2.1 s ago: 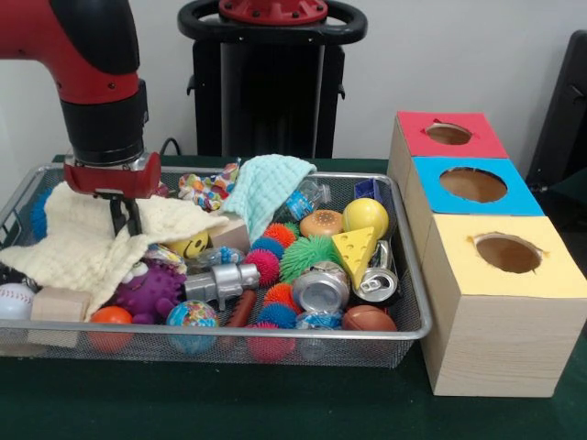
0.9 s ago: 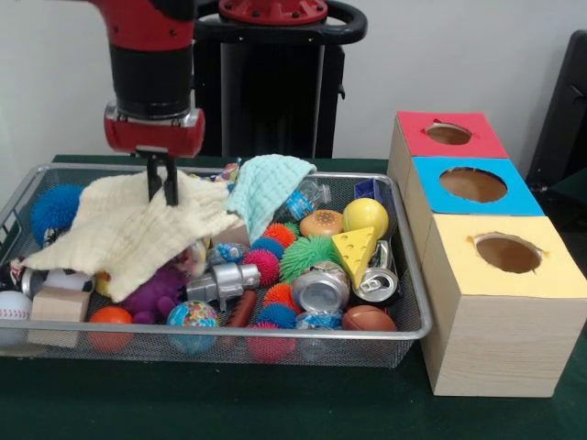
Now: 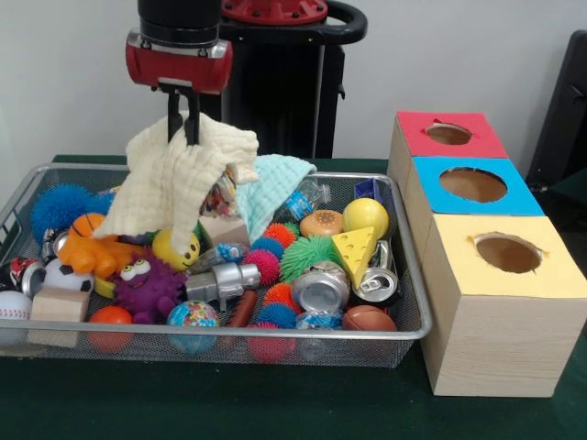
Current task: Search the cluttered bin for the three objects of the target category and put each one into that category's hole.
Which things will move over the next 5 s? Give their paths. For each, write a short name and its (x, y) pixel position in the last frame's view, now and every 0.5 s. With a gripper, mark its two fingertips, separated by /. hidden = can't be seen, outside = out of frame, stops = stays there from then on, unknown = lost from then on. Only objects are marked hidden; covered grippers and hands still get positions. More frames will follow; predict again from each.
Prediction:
cream cloth: (178, 176) (184, 159) (208, 140) (229, 142) (238, 146) (267, 141) (280, 144) (289, 157) (315, 160) (327, 172) (310, 213)
multicoloured dotted wrapper: (213, 191) (215, 176) (238, 156) (259, 154) (268, 158) (298, 154) (312, 156) (322, 168) (353, 172) (373, 182) (375, 219)
gripper: (180, 148)/(180, 148) (179, 130)/(179, 130) (198, 104)/(198, 104) (224, 105)/(224, 105) (228, 109)/(228, 109) (259, 109)/(259, 109) (280, 106)/(280, 106) (282, 122)/(282, 122) (313, 125)/(313, 125) (333, 123)/(333, 123) (346, 125)/(314, 121)

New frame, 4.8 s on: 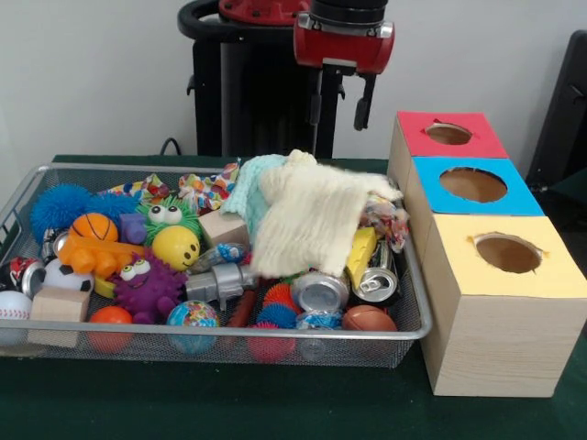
cream cloth: (315, 211) (299, 219) stops
multicoloured dotted wrapper: (380, 220) (365, 218) stops
small basketball: (94, 235) (94, 235) (94, 235) (94, 235) (94, 235) (94, 235) (94, 235) (94, 235) (94, 235) (89, 240) (83, 241)
orange toy brick: (101, 257) (101, 257) (101, 257) (101, 257) (101, 257) (101, 257) (101, 257) (101, 257) (101, 257) (95, 261) (74, 273)
purple spiky monster toy: (149, 289) (149, 289) (149, 289) (149, 289) (149, 289) (149, 289) (149, 289) (149, 289) (149, 289) (146, 291) (134, 293)
yellow smiley ball: (176, 248) (176, 248) (176, 248) (176, 248) (176, 248) (176, 248) (176, 248) (176, 248) (175, 251) (178, 260) (179, 269)
green spiky monster toy: (170, 223) (170, 223) (170, 223) (170, 223) (170, 223) (170, 223) (170, 223) (170, 223) (172, 226) (176, 237) (170, 254)
blue spiky ball: (114, 215) (114, 215) (114, 215) (114, 215) (114, 215) (114, 215) (114, 215) (114, 215) (115, 215) (117, 220) (129, 227)
purple toy block: (134, 229) (134, 229) (134, 229) (134, 229) (134, 229) (134, 229) (134, 229) (134, 229) (134, 229) (133, 234) (120, 243)
silver plastic toy: (222, 283) (222, 283) (222, 283) (222, 283) (222, 283) (222, 283) (222, 283) (222, 283) (222, 284) (224, 290) (230, 294)
colourful patterned wrapper: (140, 192) (140, 192) (140, 192) (140, 192) (140, 192) (140, 192) (140, 192) (140, 194) (147, 199) hidden (138, 207)
gripper: (345, 124)/(315, 121) (341, 123)/(306, 119) (298, 124)/(264, 118) (193, 137)/(161, 129) (159, 169)/(130, 160) (145, 194)/(118, 186) (141, 196)/(115, 190) (151, 200)/(125, 194) (170, 217)/(144, 212) (177, 239)/(150, 236) (180, 256)/(149, 254)

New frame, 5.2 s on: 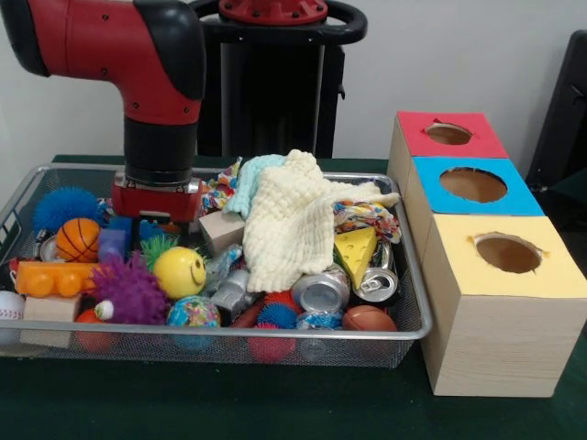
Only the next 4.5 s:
small basketball: (81, 241) (80, 242) (80, 242) (81, 242) (87, 241) (103, 232) (124, 216) (136, 203) (135, 198) (132, 196)
orange toy brick: (64, 279) (41, 274) (50, 275) (51, 275) (54, 273) (57, 272) stops
yellow smiley ball: (180, 272) (208, 269) stops
large blue spiky ball: (66, 216) (65, 217) (65, 217) (65, 217) (64, 217) (66, 214) (76, 214) (85, 215) stops
blue spiky ball: (134, 229) (136, 236) (139, 236) (142, 235) (153, 233) (163, 231) (174, 227) (181, 221) stops
purple toy block: (114, 247) (128, 258) (129, 256) (133, 257) (138, 255) (134, 254) (130, 252) stops
colourful patterned wrapper: (138, 207) hidden (151, 202) (151, 202) (152, 201) (160, 198) (172, 194) (179, 191) stops
gripper: (174, 266)/(141, 264) (141, 285)/(103, 282) (106, 273)/(69, 267) (103, 264)/(69, 258) (116, 271)/(83, 265) (114, 276)/(83, 270) (145, 245)/(118, 237) (155, 228)/(131, 218) (153, 225)/(130, 215) (137, 219)/(114, 208)

